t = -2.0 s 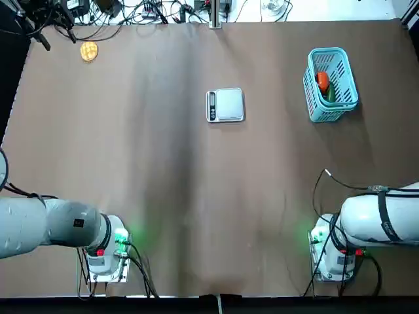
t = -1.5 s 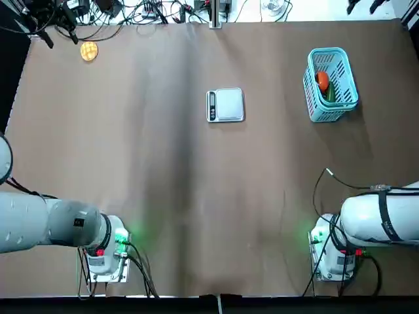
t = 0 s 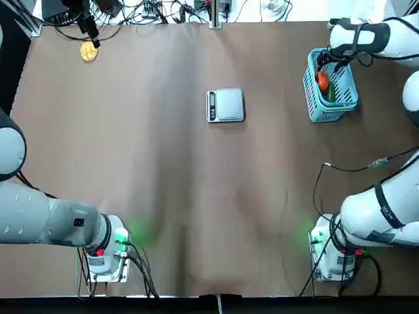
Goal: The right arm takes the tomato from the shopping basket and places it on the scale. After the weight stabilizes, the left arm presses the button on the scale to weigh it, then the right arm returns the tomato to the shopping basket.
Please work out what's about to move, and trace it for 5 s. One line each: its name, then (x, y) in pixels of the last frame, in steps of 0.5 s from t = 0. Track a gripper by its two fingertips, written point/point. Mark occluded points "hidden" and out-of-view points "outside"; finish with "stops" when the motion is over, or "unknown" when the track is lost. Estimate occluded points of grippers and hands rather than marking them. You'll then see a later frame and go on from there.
red tomato: (321, 81) (322, 82) (322, 82) (322, 82) (322, 82) (323, 80) (330, 71) (331, 62) (300, 61) (260, 74) (238, 91)
left gripper: (96, 47)/(99, 45) (95, 49)/(97, 48) (99, 52)/(101, 50) (111, 55)/(114, 54) (120, 57)/(122, 56) (124, 58)/(127, 57) (125, 58)/(128, 57) (126, 58)/(129, 57) stops
right gripper: (318, 70)/(335, 72) (317, 75)/(332, 77) (316, 78)/(331, 81) (317, 79)/(330, 82) (317, 80)/(329, 83) (318, 78)/(330, 81) (324, 68)/(337, 71) (324, 59)/(338, 61) (293, 58)/(307, 58) (253, 71)/(266, 72) (232, 89)/(244, 91)

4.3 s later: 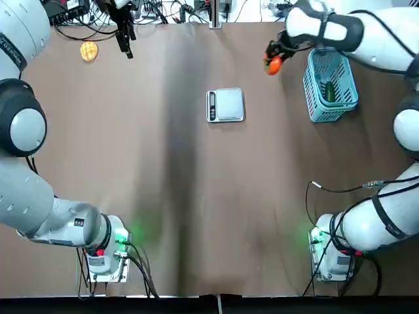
red tomato: (273, 64) (245, 86) (235, 94) (232, 95) (232, 94) (233, 92) (235, 90) (237, 89) (240, 88) stops
left gripper: (129, 58)/(132, 58) (129, 58)/(132, 58) (129, 59)/(132, 58) (129, 59)/(132, 58) (135, 62)/(138, 61) (143, 67)/(145, 65) (150, 71)/(152, 70) (155, 75)/(158, 74) (161, 78)/(164, 78) (171, 85)/(174, 85) (181, 93)/(184, 93)
right gripper: (266, 60)/(280, 61) (239, 83)/(251, 85) (230, 91)/(242, 94) (228, 93)/(239, 95) (228, 92)/(240, 95) (230, 90)/(242, 94) (231, 89)/(244, 93) (234, 88)/(246, 92) (236, 86)/(249, 91) (241, 83)/(254, 87) (256, 71)/(269, 75)

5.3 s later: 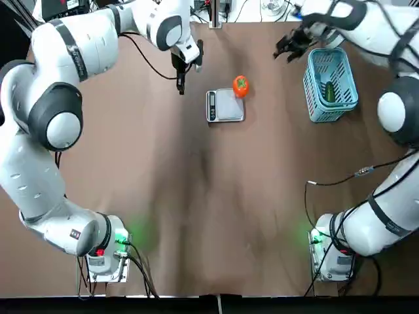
left gripper: (181, 94)/(183, 94) (192, 94)/(194, 93) (201, 102)/(204, 102) (207, 107)/(209, 107) (207, 108)/(210, 108) (208, 111)/(211, 110) (209, 113)/(211, 112) (209, 113)/(212, 113) (209, 114)/(212, 113) (209, 114)/(212, 113) (208, 108)/(210, 108)
right gripper: (274, 58)/(288, 61) (316, 30)/(332, 26) (351, 23)/(372, 19) (357, 18)/(381, 15) (354, 11)/(378, 8) (354, 11)/(378, 8) (354, 12)/(379, 9) stops

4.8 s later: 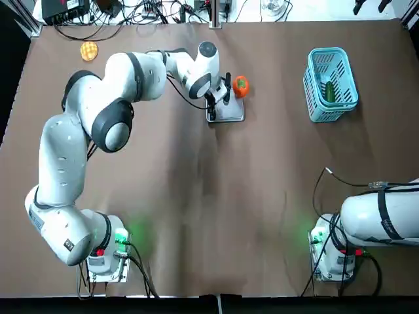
red tomato: (241, 86) (241, 86) (241, 86) (241, 86) (241, 86) (241, 86) (241, 86) (241, 86) (241, 86) (241, 86) (248, 75)
left gripper: (209, 114)/(212, 113) (203, 98)/(206, 97) (187, 73)/(191, 73) (157, 60)/(160, 59) (125, 50)/(128, 49) (106, 45)/(109, 43) (84, 32)/(103, 39) (72, 26)/(97, 33) (57, 29)/(84, 29) (54, 36)/(81, 32) (58, 36)/(86, 33)
right gripper: (355, 14)/(380, 12) (351, 15)/(375, 13) (326, 19)/(347, 19) (291, 30)/(306, 38) (260, 45)/(270, 58) (248, 62)/(255, 74) (245, 74)/(249, 83) (242, 78)/(247, 86) (240, 80)/(247, 88) (240, 81)/(247, 89) (246, 70)/(254, 77)

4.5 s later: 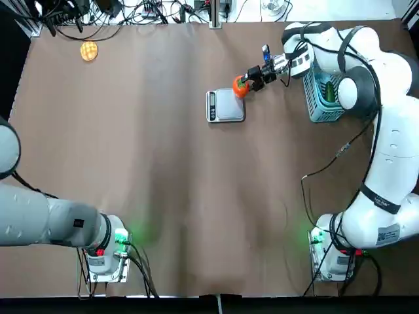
red tomato: (241, 86) (249, 74) (256, 62) (275, 51) (315, 42) (333, 44) (329, 64) (328, 73) (327, 80) (326, 84) (325, 85)
left gripper: (54, 36)/(81, 32) (59, 36)/(86, 33) (64, 35)/(91, 35) (66, 35)/(92, 35) (63, 36)/(89, 35) stops
right gripper: (240, 81)/(247, 89) (246, 69)/(255, 76) (253, 57)/(263, 63) (271, 47)/(282, 50) (310, 40)/(323, 38) (328, 42)/(341, 39) (325, 62)/(338, 60) (323, 71)/(336, 68) (321, 78)/(334, 75) (319, 81)/(334, 78) (319, 81)/(334, 79)

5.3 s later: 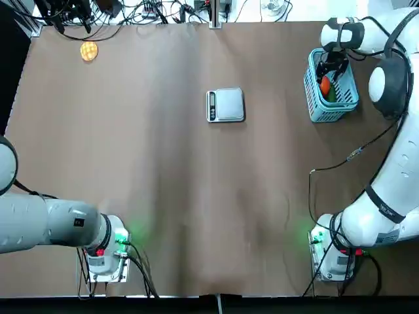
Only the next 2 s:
right gripper: (318, 81)/(335, 80) (324, 71)/(340, 69) (336, 51)/(354, 50) (348, 32)/(369, 30) (360, 12)/(384, 10)

